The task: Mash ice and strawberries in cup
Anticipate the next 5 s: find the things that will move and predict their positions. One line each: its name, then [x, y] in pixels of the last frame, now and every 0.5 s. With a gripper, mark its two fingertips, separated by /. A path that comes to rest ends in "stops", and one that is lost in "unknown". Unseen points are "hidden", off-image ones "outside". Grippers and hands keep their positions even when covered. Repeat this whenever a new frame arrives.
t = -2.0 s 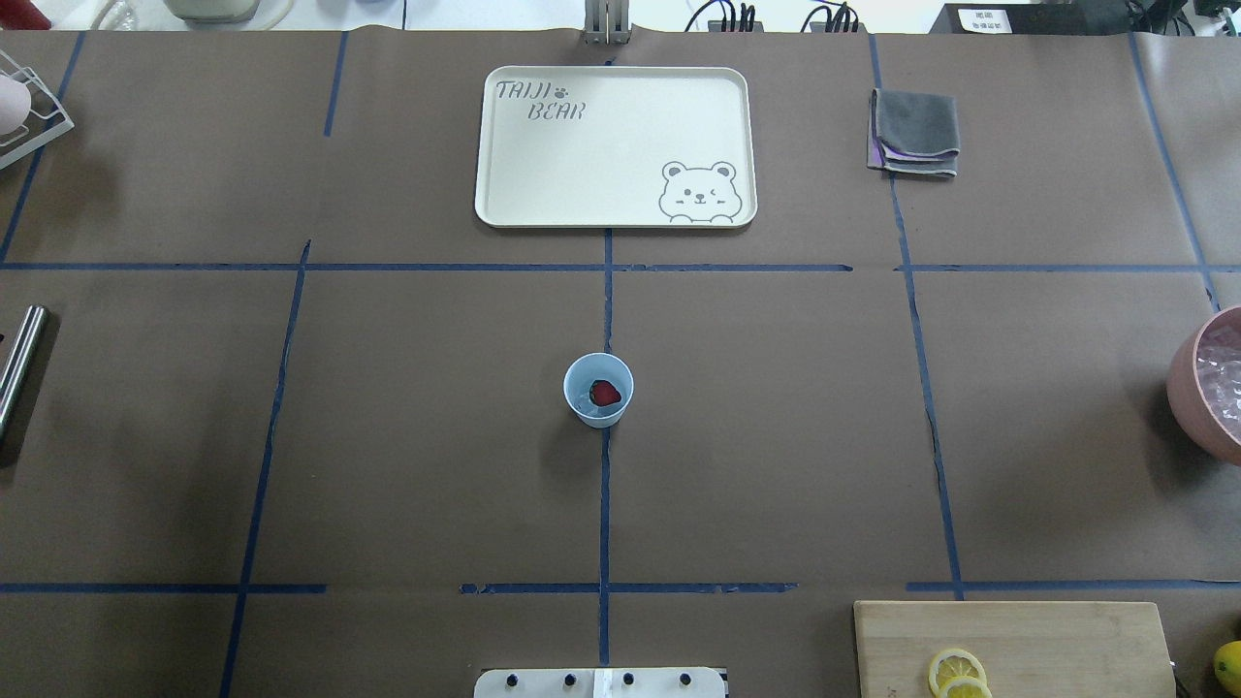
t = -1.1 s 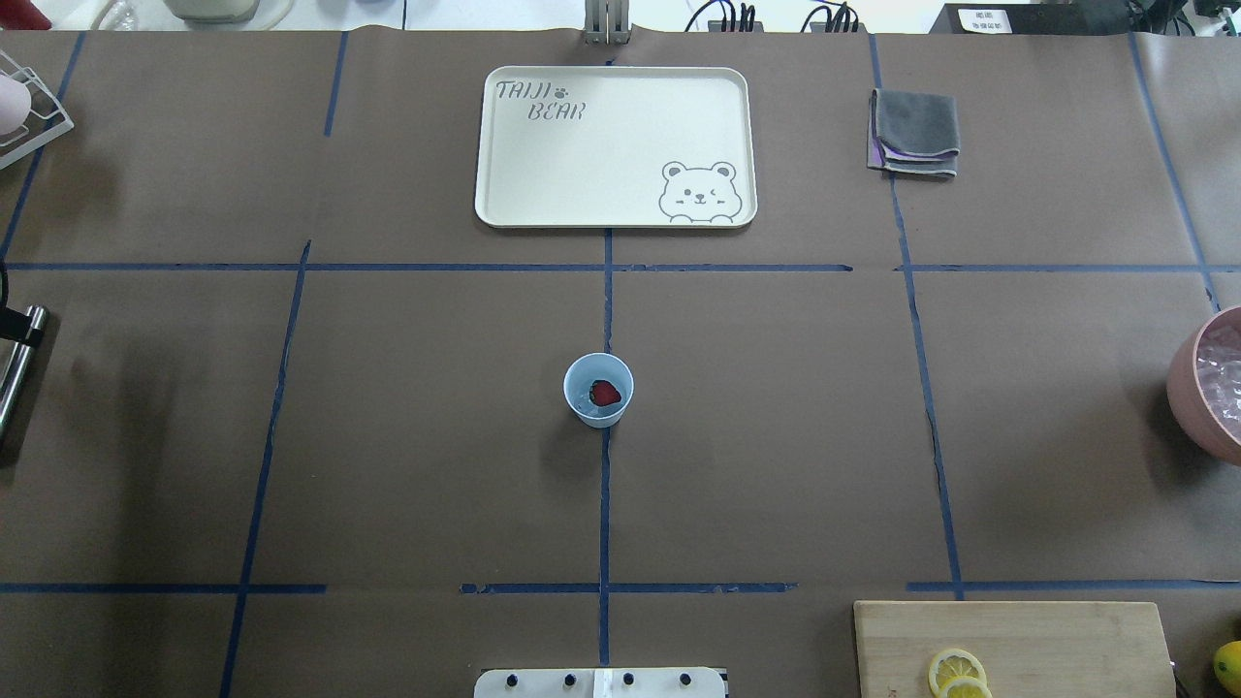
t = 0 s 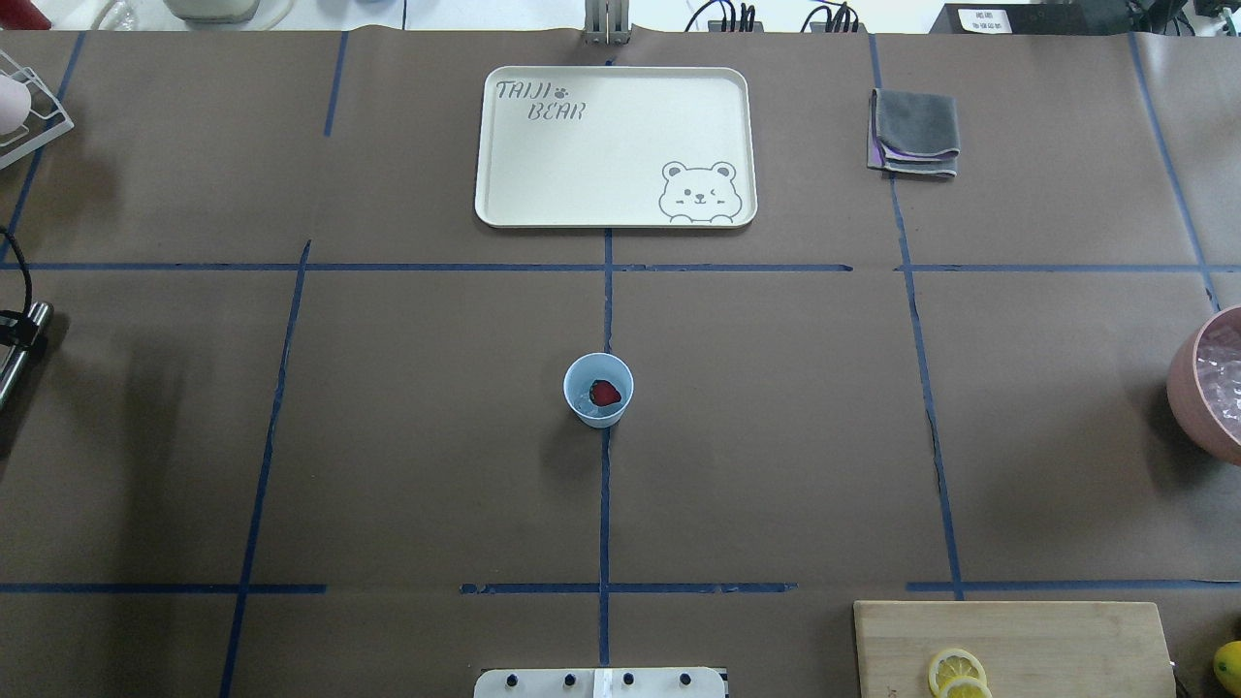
steel muddler with black tip: [14, 376] [42, 324] [136, 217] [261, 175] [400, 193] [529, 275] [597, 325] [607, 333] [610, 321] [612, 309] [627, 291]
robot's left gripper: [40, 345]/[58, 349] [71, 288]/[88, 293] [169, 162]/[184, 171] [279, 108]/[291, 122] [415, 142]/[421, 164] [547, 243]/[555, 267] [610, 286]/[621, 310] [617, 289]/[628, 312] [611, 299]/[622, 321] [616, 275]/[627, 298] [638, 240]/[653, 263]

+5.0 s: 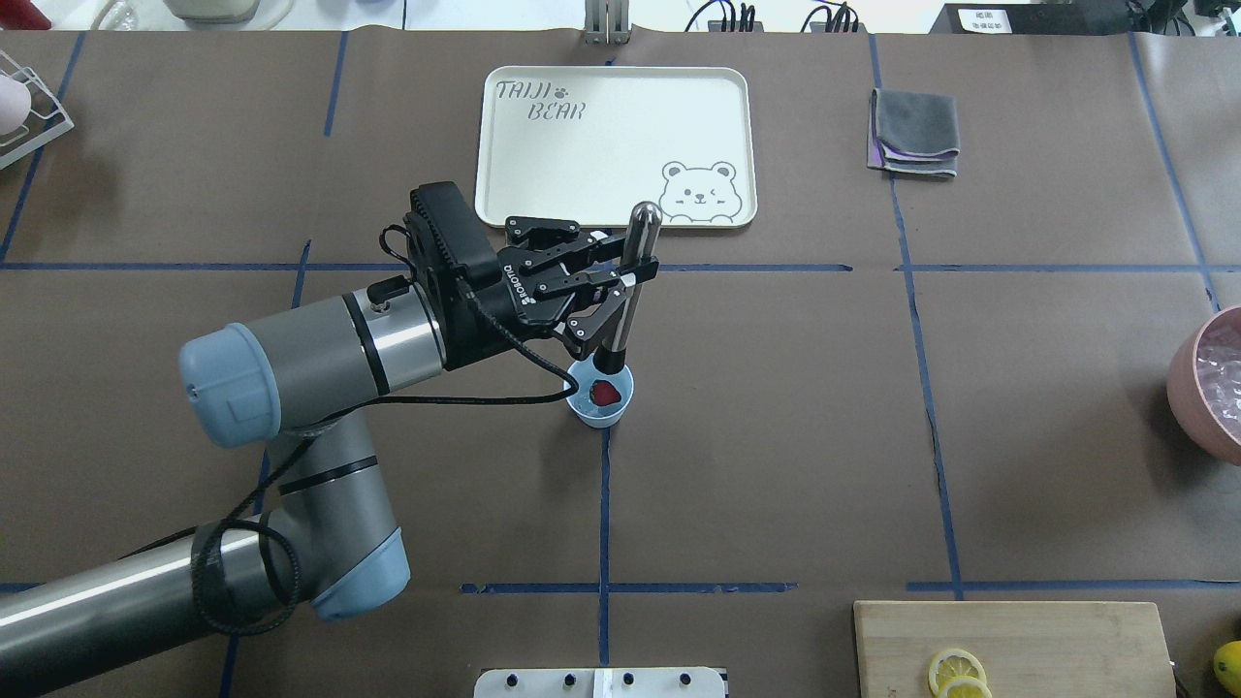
steel muddler with black tip: [628, 289] [557, 313] [392, 311] [192, 305] [62, 331] [28, 349] [16, 364] [9, 374] stops
robot's left gripper: [637, 240]/[652, 262] [581, 258]/[601, 279] [436, 264]/[455, 281] [221, 256]/[244, 268] [74, 289]/[99, 295] [27, 327]/[51, 331] [16, 337]/[50, 343] outside/[34, 319] outside outside outside

